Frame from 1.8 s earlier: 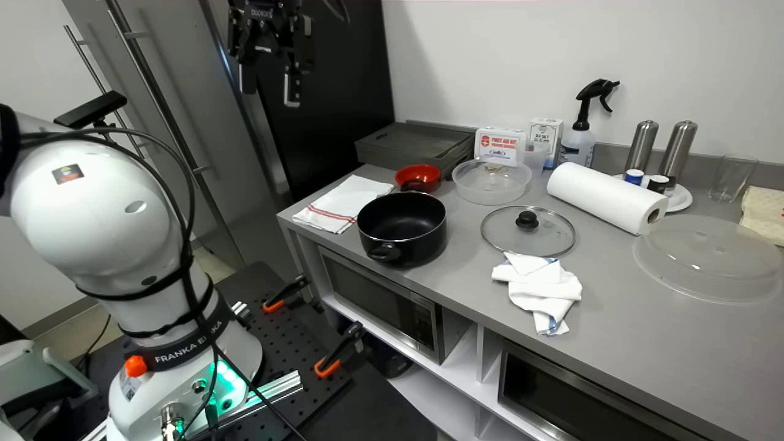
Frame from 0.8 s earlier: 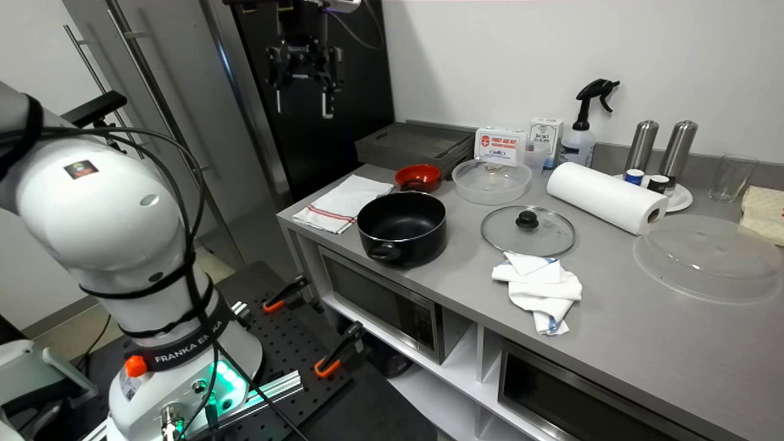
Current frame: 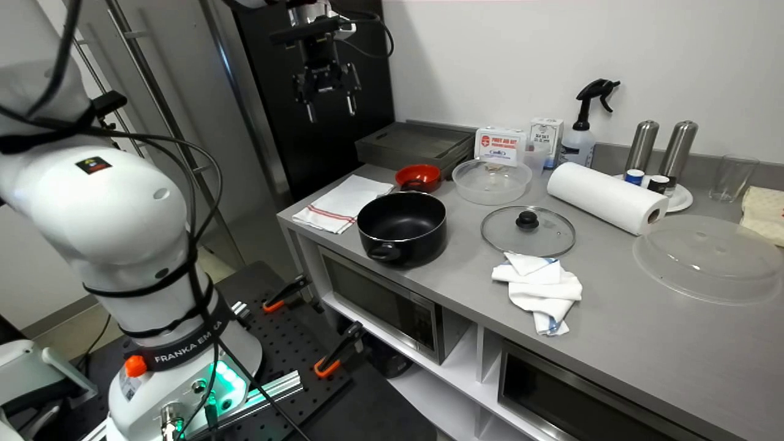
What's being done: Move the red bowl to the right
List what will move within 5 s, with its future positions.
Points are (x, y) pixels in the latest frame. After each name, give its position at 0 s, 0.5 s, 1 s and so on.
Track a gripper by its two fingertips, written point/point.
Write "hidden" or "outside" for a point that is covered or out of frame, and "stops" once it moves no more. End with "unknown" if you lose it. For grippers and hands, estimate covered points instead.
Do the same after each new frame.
gripper: (354, 114)/(318, 122) (371, 120)/(340, 129) (378, 135)/(351, 143) (383, 151)/(359, 159) (399, 157)/(377, 167) (412, 170)/(391, 180) (413, 175)/(391, 185) (415, 180)/(395, 188) (409, 186)/(402, 189) (405, 185)/(402, 186) (397, 180)/(395, 181)

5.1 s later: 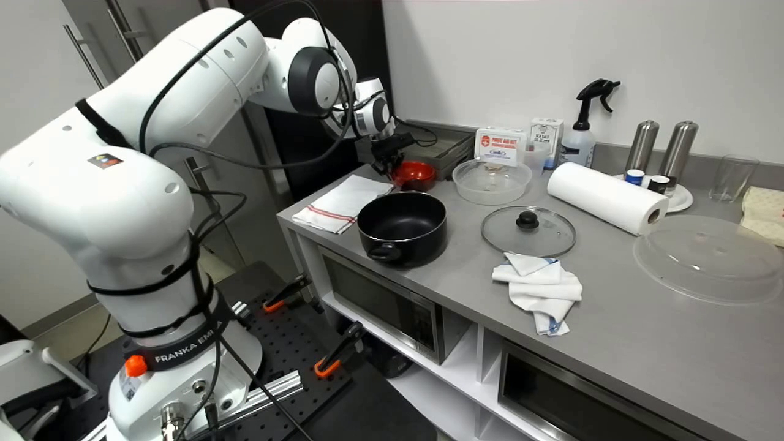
red bowl: (413, 175) (402, 161) (408, 139) (439, 131) (487, 145) (531, 175) (572, 210) (592, 243) (609, 259) (626, 270) (643, 281)
gripper: (395, 179)/(393, 180) (385, 166)/(383, 167) (387, 145)/(384, 146) (413, 134)/(410, 135) (459, 145)/(456, 146) (505, 164)/(501, 164) (538, 197)/(534, 197) (557, 230)/(553, 229) (578, 238)/(575, 236) (594, 250)/(591, 248) (607, 264)/(603, 262)

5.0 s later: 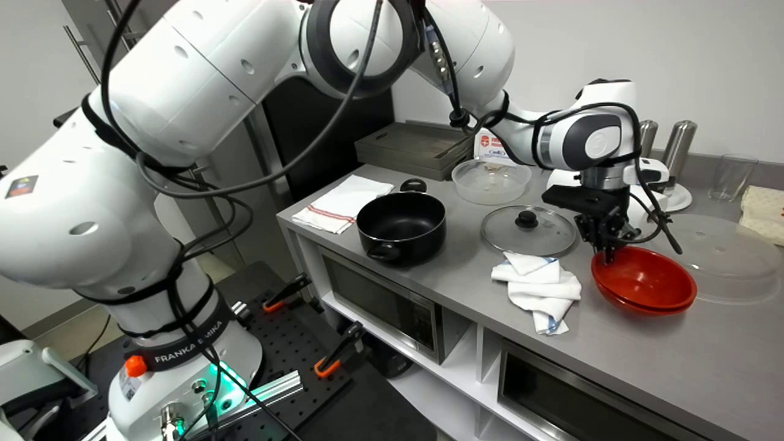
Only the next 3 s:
red bowl: (643, 281) (648, 287) (653, 293) stops
gripper: (607, 264)/(603, 262) (613, 274)/(609, 272) (616, 274)/(612, 273) (618, 275)/(614, 273) (629, 274)/(610, 266) (639, 267)/(601, 253) (613, 212)/(577, 202)

